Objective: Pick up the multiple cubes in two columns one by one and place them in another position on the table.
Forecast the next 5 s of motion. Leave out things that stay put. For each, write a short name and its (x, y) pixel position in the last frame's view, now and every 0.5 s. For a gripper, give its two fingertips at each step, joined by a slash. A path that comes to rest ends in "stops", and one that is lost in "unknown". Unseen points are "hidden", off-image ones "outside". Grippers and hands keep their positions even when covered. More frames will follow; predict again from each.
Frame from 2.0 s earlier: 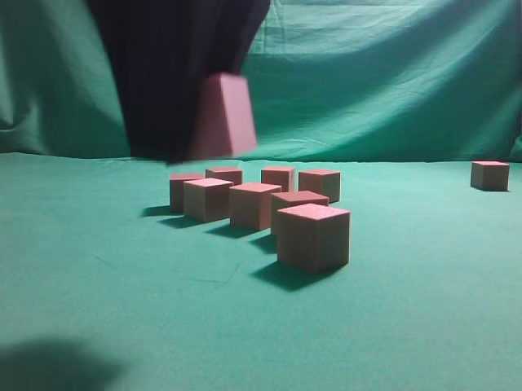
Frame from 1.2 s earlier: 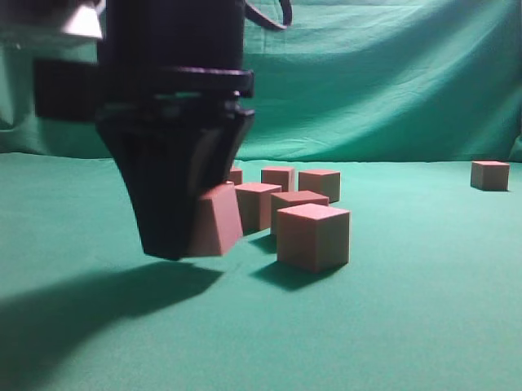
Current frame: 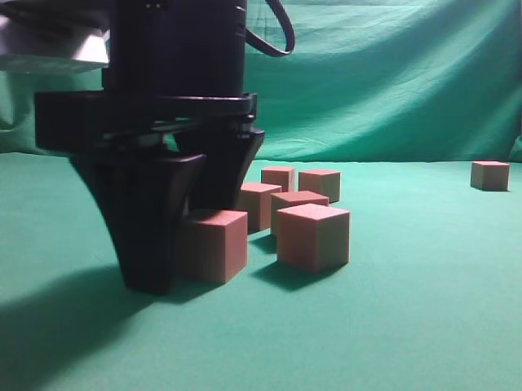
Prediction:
black robot gripper: (149, 290)/(209, 249) outside outside outside outside (466, 136)/(520, 132) (464, 180)/(520, 176) (474, 187)/(507, 186) outside outside outside

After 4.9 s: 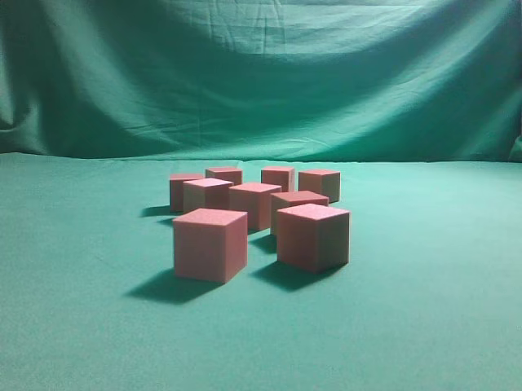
black robot gripper: outside outside outside (104, 254)/(165, 238) (86, 262)/(170, 238) (49, 270)/(189, 230) outside outside outside outside outside

